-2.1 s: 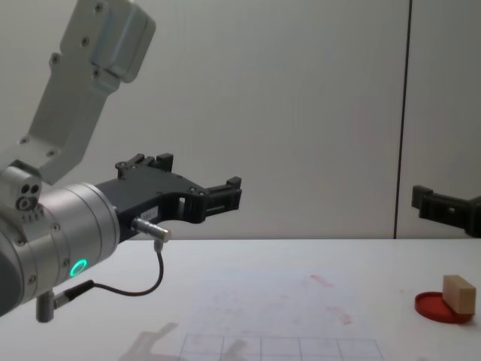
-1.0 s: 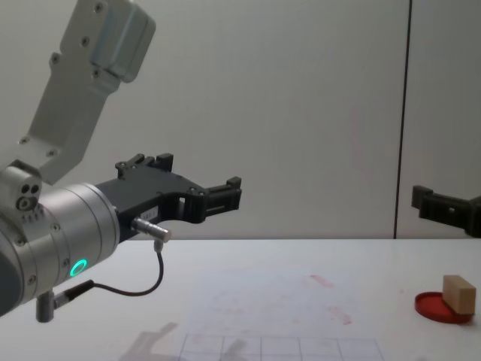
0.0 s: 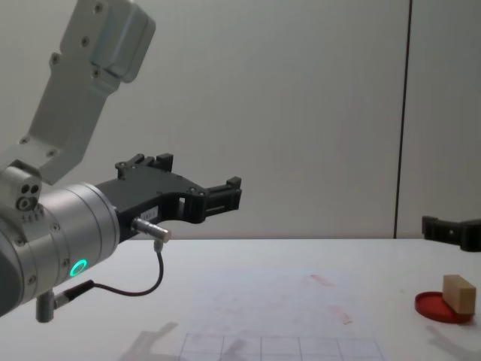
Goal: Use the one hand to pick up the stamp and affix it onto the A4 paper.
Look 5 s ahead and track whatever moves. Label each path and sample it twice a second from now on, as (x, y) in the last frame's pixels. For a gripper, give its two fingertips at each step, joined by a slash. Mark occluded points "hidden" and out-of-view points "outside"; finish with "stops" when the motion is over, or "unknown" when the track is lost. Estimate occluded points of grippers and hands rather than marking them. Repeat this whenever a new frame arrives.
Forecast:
wooden block stamp: (458, 294) (458, 294) (458, 294) (458, 294) (454, 285) (449, 291) (445, 296) (442, 298) (435, 280) (396, 240) (364, 260)
round red ink pad: (444, 308) (444, 308) (444, 308) (444, 308) (441, 307) (439, 308) (437, 310) (436, 309) (437, 302) stops
robot's right gripper: (412, 233)/(477, 226) (411, 258)/(475, 255) (414, 277)/(473, 276) (425, 292)/(453, 291) (428, 281)/(443, 281) (429, 276)/(444, 275) (419, 297)/(433, 296) (419, 307)/(433, 306) (417, 282)/(431, 281) (366, 230)/(380, 228) (313, 247)/(326, 245)

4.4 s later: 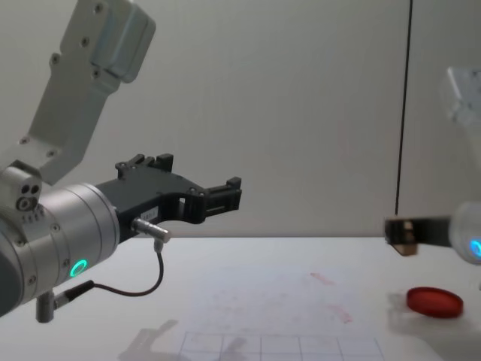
wooden block stamp: (402, 236) (370, 256) (338, 276) (322, 287) (316, 292) (312, 276) (333, 209) (382, 207) (424, 242) (434, 260) (437, 272)
round red ink pad: (434, 302) (434, 303) (434, 304) (431, 307) (426, 313) (435, 299) (439, 302) (435, 304) stops
white A4 paper with grid: (280, 317) (280, 317) (280, 317) (276, 320) (271, 323) (266, 311) (270, 315) (266, 316) stops
robot's right gripper: (378, 235)/(392, 233) (320, 240)/(333, 238) (304, 275)/(316, 272) (297, 294)/(309, 292) (292, 307)/(304, 304) (289, 282)/(301, 279) (302, 206)/(315, 203) (358, 205)/(372, 203) (401, 245)/(415, 243) (414, 279)/(428, 276) (401, 290)/(429, 286)

